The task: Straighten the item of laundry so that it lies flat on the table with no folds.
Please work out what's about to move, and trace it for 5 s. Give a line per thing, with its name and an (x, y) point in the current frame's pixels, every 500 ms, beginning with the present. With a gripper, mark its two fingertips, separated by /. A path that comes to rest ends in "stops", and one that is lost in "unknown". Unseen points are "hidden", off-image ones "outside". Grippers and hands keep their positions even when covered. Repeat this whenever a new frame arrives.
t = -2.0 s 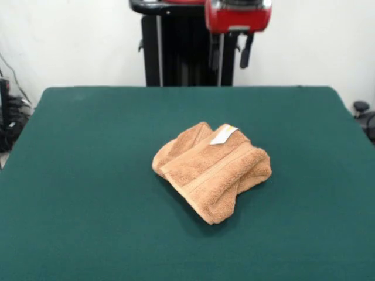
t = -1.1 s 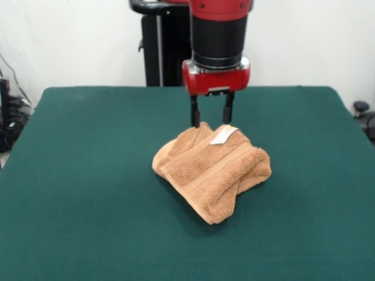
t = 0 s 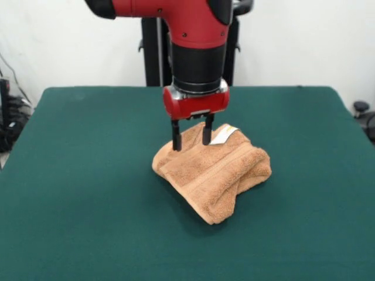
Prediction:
orange towel: (212, 169) (212, 169) (212, 169) (212, 169) (212, 168) (213, 166) (213, 167) (213, 167) (215, 163) (222, 160) (234, 161)
gripper: (206, 145)/(185, 150) (205, 151)/(183, 156) (210, 157)/(189, 163) (205, 158)/(185, 164) (206, 160)/(186, 166) (208, 162)/(189, 169) (202, 166)/(199, 167) (199, 166)/(199, 166) (209, 150)/(209, 150) (256, 131)/(256, 131) (294, 124)/(294, 124)

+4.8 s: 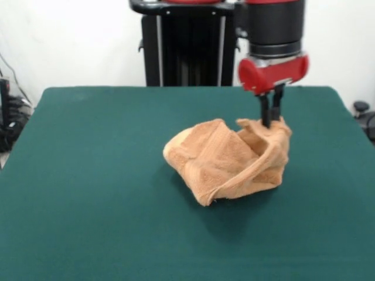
orange towel: (231, 160) (237, 163) (237, 164) (237, 164) (248, 168) (252, 172) (249, 181) stops
gripper: (277, 127)/(277, 127) (300, 122)/(300, 122) (291, 120)/(291, 120) (292, 125)/(292, 125) (309, 127)/(309, 127) (312, 128)/(311, 128) (322, 126)/(304, 130) (306, 120)/(284, 122) (275, 125)/(252, 127) (255, 126)/(232, 128) (245, 134)/(223, 138)

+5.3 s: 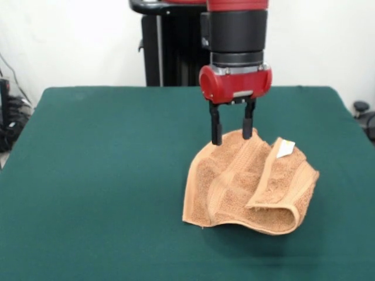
orange towel: (248, 183) (248, 183) (248, 183) (248, 182) (246, 180) (245, 178) (245, 178) (245, 181) (244, 182) (224, 170) (191, 150)
gripper: (247, 140)/(226, 144) (253, 144)/(233, 150) (258, 145)/(240, 152) (253, 138)/(236, 145) (242, 138)/(226, 144) (240, 140)/(225, 147) (243, 147)/(228, 154) (236, 150)/(236, 150) (233, 149)/(233, 149) (211, 133)/(211, 133) (164, 109)/(164, 109)

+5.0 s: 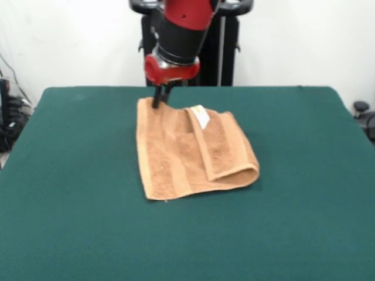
orange towel: (191, 150) (173, 146) (173, 151) (184, 154) (197, 156) (202, 158) (200, 159) (200, 159) (200, 159) (202, 158) (203, 156)
gripper: (164, 109)/(164, 109) (137, 110)/(137, 110) (132, 126)/(118, 129) (146, 125)/(129, 129) (177, 116)/(159, 121) (186, 114)/(169, 119) (182, 110)/(165, 115) (181, 103)/(163, 109) (201, 109)/(184, 116) (227, 116)/(212, 125) (235, 119)/(220, 128)

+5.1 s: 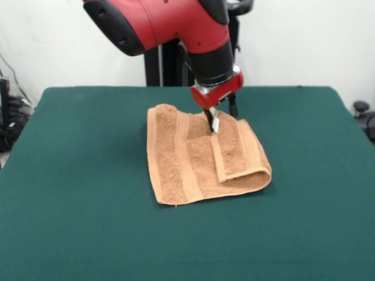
orange towel: (203, 156) (204, 155) (204, 153) (202, 151) (206, 145) (213, 139) (204, 135) (188, 129) (189, 123) (200, 120) (204, 120)
gripper: (234, 119)/(220, 128) (231, 122)/(223, 127) (226, 125)/(226, 125) (224, 122)/(224, 122) (230, 105)/(230, 106) (245, 100)/(245, 101) (212, 96)/(212, 96) (176, 80)/(176, 79) (189, 72)/(189, 72) (210, 74)/(210, 74) (214, 72)/(214, 72)

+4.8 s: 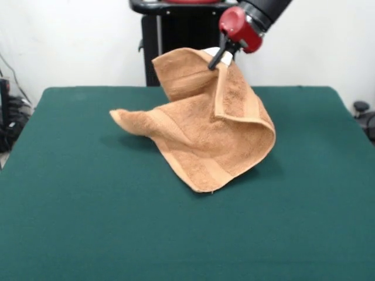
orange towel: (203, 119) (206, 121) (210, 128) (217, 130) stops
gripper: (214, 73)/(214, 73) (217, 74)/(216, 74) (230, 84)/(230, 84) (249, 94)/(248, 94) (271, 98)/(255, 92) (287, 94)/(270, 90) (304, 93)/(285, 90) (310, 91)/(289, 90) (266, 105)/(246, 104) (239, 117)/(220, 116) (236, 130)/(217, 130)

